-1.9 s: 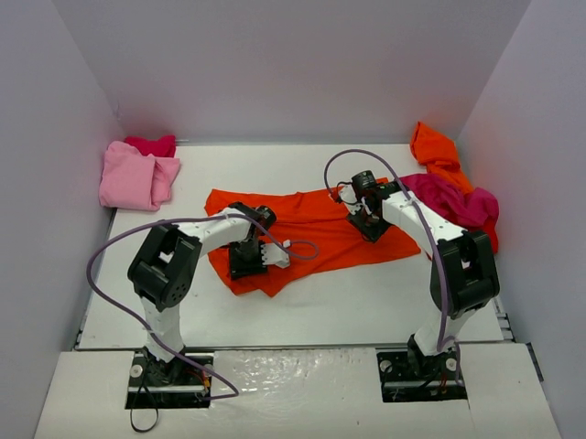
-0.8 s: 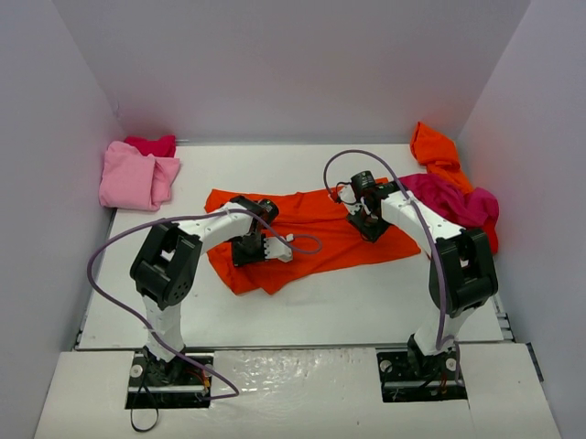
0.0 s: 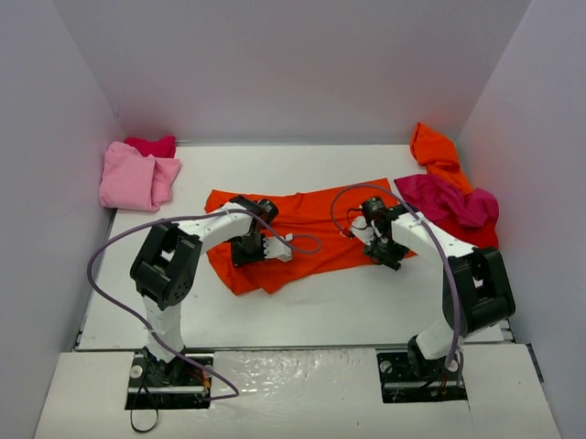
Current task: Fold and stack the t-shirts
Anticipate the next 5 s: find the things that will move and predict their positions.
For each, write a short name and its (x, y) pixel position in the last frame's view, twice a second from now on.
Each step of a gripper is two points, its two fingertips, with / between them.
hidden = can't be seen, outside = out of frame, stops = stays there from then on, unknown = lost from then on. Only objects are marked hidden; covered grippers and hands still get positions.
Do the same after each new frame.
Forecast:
orange t-shirt: (306, 233) (306, 233) (306, 234) (306, 234) (305, 233) (302, 228) (303, 231) (300, 238) (298, 233) (296, 225) (295, 222)
robot's left gripper: (236, 264)/(236, 265) (235, 263)/(235, 265) (234, 264)/(234, 265) (234, 264)/(234, 265) (231, 260)/(231, 262) (215, 240)/(216, 242) (197, 252)/(198, 255) (208, 215)/(208, 218) (212, 190)/(212, 192) (218, 175)/(218, 177) (213, 171)/(212, 173)
robot's right gripper: (399, 265)/(405, 252) (414, 264)/(420, 251) (409, 259)/(414, 247) (417, 259)/(420, 252) (418, 258)/(419, 256) (415, 225)/(416, 223) (423, 243)/(424, 240) (411, 224)/(413, 222) (405, 223)/(407, 222) (406, 226)/(407, 224) (402, 221)/(403, 219)

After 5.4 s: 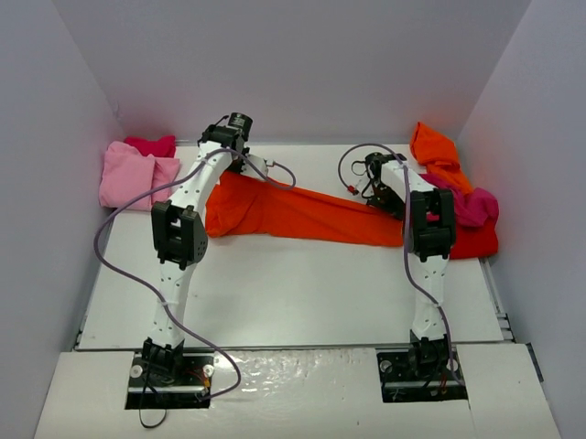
robot's left gripper: (215, 161)/(214, 163) (220, 157)/(219, 159) (220, 159)/(219, 161) (220, 158)/(220, 160) (222, 146)/(221, 148) (226, 133)/(226, 135) (220, 172)/(219, 174) (216, 176)/(216, 178) (221, 187)/(212, 215) (223, 177)/(222, 191) (227, 198)/(227, 200)
robot's right gripper: (401, 220)/(402, 218) (398, 212)/(407, 200) (404, 185)/(406, 183) (378, 218)/(379, 216) (373, 230)/(375, 228) (373, 230)/(375, 228) (373, 230)/(375, 228) (373, 230)/(374, 228) (373, 230)/(375, 227) (374, 231)/(375, 229) (378, 212)/(380, 211)

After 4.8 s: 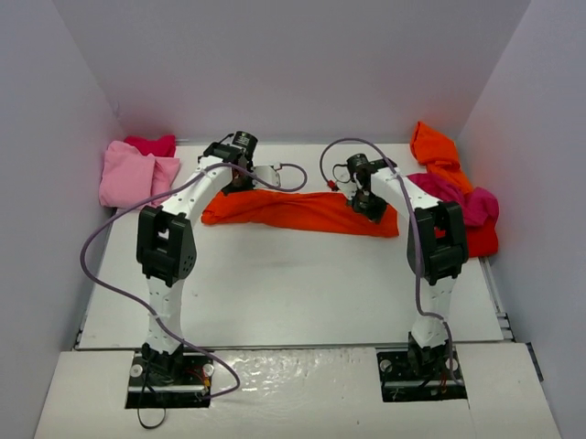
orange t-shirt: (300, 211) (301, 211) (301, 210) (301, 209) (301, 209) (301, 209) (301, 209) (305, 213) (312, 220) (309, 226) (305, 232)
robot's left gripper: (227, 189)/(227, 191) (230, 200)/(231, 202) (248, 217)/(248, 219) (242, 218)/(242, 220) (238, 217)/(238, 219) (248, 207)/(249, 211) (233, 223)/(234, 225) (215, 232)/(216, 234) (205, 222)/(205, 223) (217, 203)/(218, 204) (223, 194)/(224, 195)
robot's right gripper: (376, 224)/(378, 222) (373, 201)/(375, 200) (372, 214)/(373, 212) (380, 210)/(381, 208) (379, 207)/(380, 205) (373, 185)/(375, 184) (372, 194)/(373, 193) (377, 193)/(379, 192) (386, 214)/(387, 213) (365, 261)/(366, 259) (322, 294)/(322, 292)

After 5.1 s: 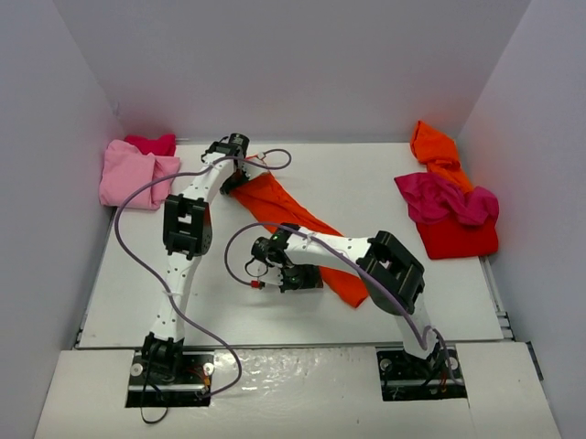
orange t-shirt: (304, 234) (313, 234) (334, 242) (338, 245) (338, 245) (338, 245) (318, 247) (294, 259) stops
robot's left gripper: (223, 194)/(224, 196) (232, 189)/(233, 190) (269, 190)/(269, 192) (266, 190)/(266, 192) (271, 177)/(272, 179) (270, 185)/(271, 186) (268, 194)/(268, 195) (246, 200)/(247, 202) (238, 180)/(241, 183) (219, 203)/(220, 205) (198, 227)/(200, 229)
robot's right gripper: (321, 289)/(321, 287) (340, 242)/(341, 240) (346, 240)/(346, 238) (371, 233)/(372, 231) (391, 258)/(391, 255) (395, 282)/(396, 280) (370, 287)/(370, 285) (341, 295)/(341, 292) (352, 241)/(356, 232) (335, 204)/(337, 202) (304, 217)/(305, 216)

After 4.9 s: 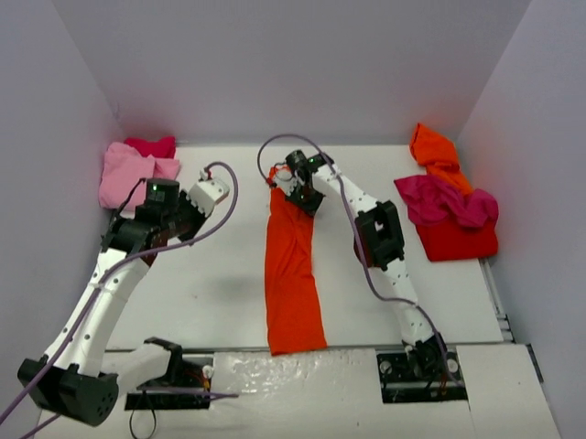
orange t-shirt: (294, 261) (294, 261) (294, 261) (294, 261) (293, 240) (295, 222) stops
robot's left gripper: (200, 221)/(201, 222) (198, 231)/(200, 232) (200, 234)/(201, 236) (201, 236)/(203, 238) (202, 237)/(203, 239) (202, 238)/(204, 240) (205, 234)/(207, 236) (248, 261)/(249, 261) (259, 274)/(260, 274) (268, 286)/(272, 284) (273, 293)/(277, 292)
robot's right gripper: (310, 216)/(311, 214) (291, 228)/(292, 226) (291, 213)/(292, 211) (288, 228)/(289, 226) (288, 227)/(288, 225) (295, 196)/(296, 192) (298, 200)/(306, 179) (354, 217)/(374, 207) (340, 258)/(355, 254) (338, 264)/(351, 262) (337, 265)/(350, 264)

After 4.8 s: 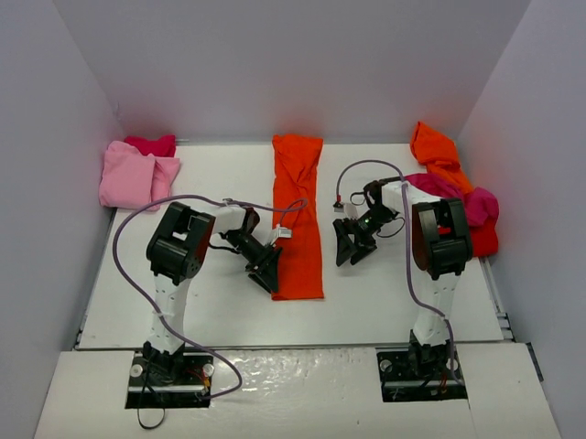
robot's left gripper: (272, 293)/(278, 292) (274, 293)/(277, 294) (272, 292)/(275, 292) (269, 289)/(273, 288) (269, 289)/(273, 288) (270, 290)/(274, 290) (270, 291)/(274, 291) (270, 292)/(271, 292) (271, 286)/(272, 287) (271, 280)/(271, 281) (275, 258)/(275, 258)
robot's right gripper: (337, 265)/(350, 264) (335, 267)/(348, 266) (322, 279)/(330, 283) (311, 294)/(318, 298) (316, 293)/(323, 296) (314, 293)/(320, 296) (312, 298)/(315, 298) (313, 299)/(314, 299) (318, 285)/(319, 285) (325, 270)/(325, 269) (323, 248)/(323, 248)

